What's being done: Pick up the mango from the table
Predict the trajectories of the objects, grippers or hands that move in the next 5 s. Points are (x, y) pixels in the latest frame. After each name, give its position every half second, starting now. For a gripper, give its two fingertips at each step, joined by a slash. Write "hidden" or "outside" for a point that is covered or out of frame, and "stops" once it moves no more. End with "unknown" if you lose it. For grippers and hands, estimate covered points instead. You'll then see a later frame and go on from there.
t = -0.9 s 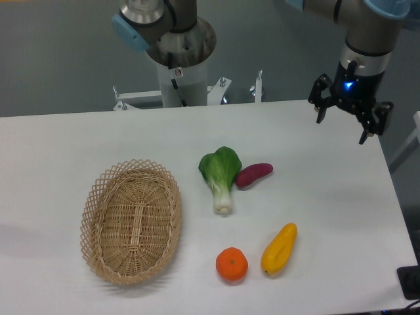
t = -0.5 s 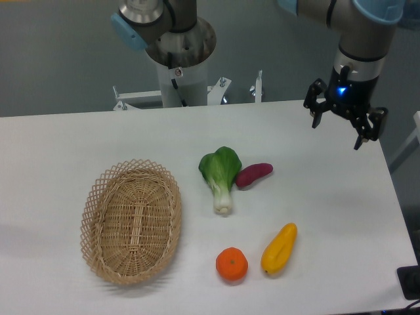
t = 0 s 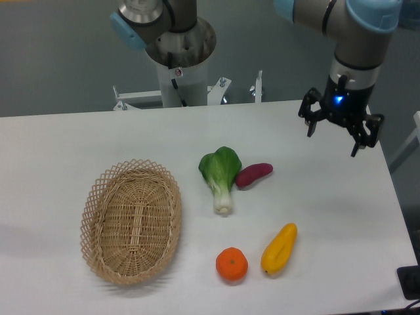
yellow mango: (279, 249) (279, 249) (279, 249) (279, 249) (279, 249) (279, 249) (277, 250) (277, 249) (282, 247) (295, 235) (303, 226)
gripper: (353, 151)/(313, 133) (333, 192)/(293, 176) (322, 246)/(282, 232) (308, 250)/(271, 235) (301, 249)/(267, 233) (297, 247)/(264, 232) (293, 251)/(265, 237) (288, 248)/(269, 239) (297, 247)/(276, 239) (308, 236)/(284, 230) (319, 223)/(293, 217)

